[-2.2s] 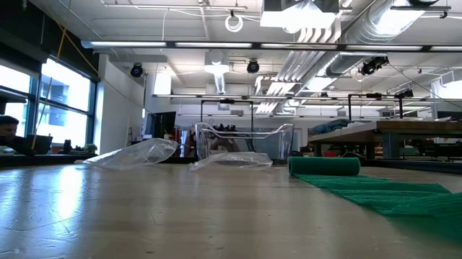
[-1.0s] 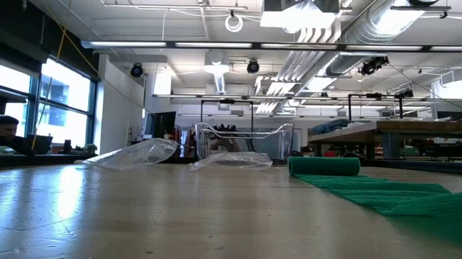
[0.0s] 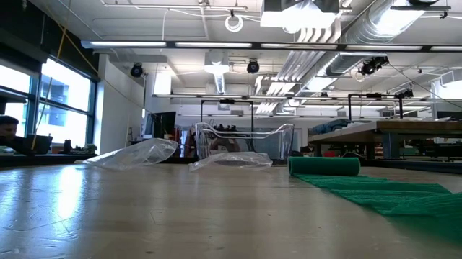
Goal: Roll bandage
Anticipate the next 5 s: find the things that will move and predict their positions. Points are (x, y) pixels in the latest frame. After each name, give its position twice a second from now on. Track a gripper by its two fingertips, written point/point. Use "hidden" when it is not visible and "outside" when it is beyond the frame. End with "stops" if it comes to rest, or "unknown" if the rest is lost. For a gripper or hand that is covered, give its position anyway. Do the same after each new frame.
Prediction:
robot's left gripper: outside outside outside outside outside outside outside outside outside outside (131, 6)/outside
robot's right gripper: outside outside outside outside outside outside outside outside outside (206, 109)/(206, 109) (206, 143)/(206, 143)

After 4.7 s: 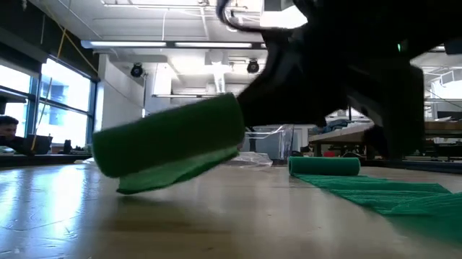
dark green bandage roll: (169, 140) (160, 153) (152, 165) (161, 170) (161, 171) (161, 172) (166, 171) (164, 169) (162, 166) (160, 168) (141, 171)
robot's left gripper: outside (134, 27)/(120, 2) (127, 43)/(113, 21) (119, 51)/(103, 32) (139, 85)/(131, 77) (137, 137)/(121, 139) (92, 146)/(63, 151) (80, 129)/(54, 133) (65, 74)/(36, 64) (67, 49)/(45, 36) (53, 46)/(25, 29)
robot's right gripper: (221, 140)/(221, 140) (188, 156)/(188, 156) (200, 187)/(201, 183) (217, 197)/(212, 170) (257, 173)/(241, 150) (317, 156)/(281, 137) (160, 174)/(174, 168) (168, 204)/(175, 187) (155, 167)/(162, 156) (166, 193)/(174, 182) (265, 87)/(255, 85)

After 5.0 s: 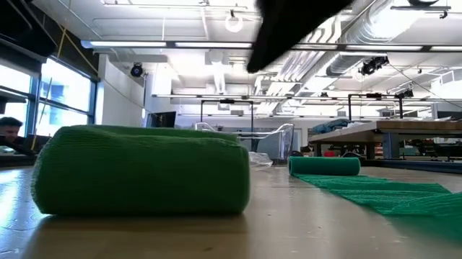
dark green bandage roll: (141, 171) (149, 174) stops
teal green bandage: (370, 187) (370, 187) (370, 187) (369, 186) (369, 186) (354, 167) (339, 148) (332, 137) (338, 137) (340, 137) (336, 139)
robot's left gripper: (53, 46)/(25, 29) (74, 36)/(55, 18) (91, 36)/(76, 18) (92, 36)/(77, 17) (92, 36)/(76, 18) (92, 36)/(76, 18) (147, 30)/(146, 14) outside outside outside outside
robot's right gripper: (265, 87)/(255, 85) (332, 146)/(325, 140) (322, 171)/(318, 169) (315, 152)/(310, 149) (316, 162)/(312, 165) (324, 186)/(320, 186) (324, 150)/(323, 150) outside outside outside outside

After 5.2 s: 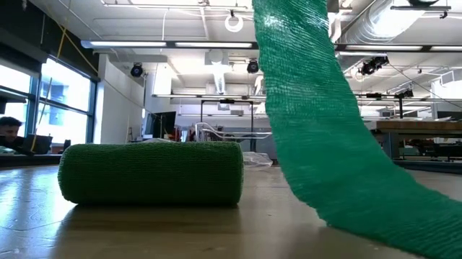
teal green bandage: (334, 140) (318, 147) (254, 142) (351, 126) (351, 126) (354, 126) (360, 126) (367, 126) (367, 125) (364, 124) (356, 126)
robot's right gripper: outside outside outside/(357, 5) outside outside outside outside outside outside outside outside

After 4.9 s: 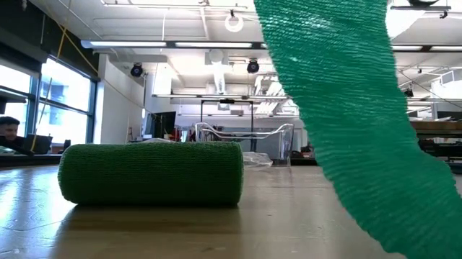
teal green bandage: (361, 124) (338, 135) (332, 137) (330, 137) (328, 137) (296, 92) (263, 46) (249, 20) hidden (292, 4) (261, 14)
robot's left gripper: outside outside outside (224, 5)/(225, 5) (222, 49)/(222, 49) (228, 57)/(228, 57) (223, 46)/(223, 46) (202, 4)/(202, 4) outside outside outside
robot's right gripper: outside outside outside outside outside outside outside outside outside (294, 20)/(294, 20) (238, 70)/(238, 70)

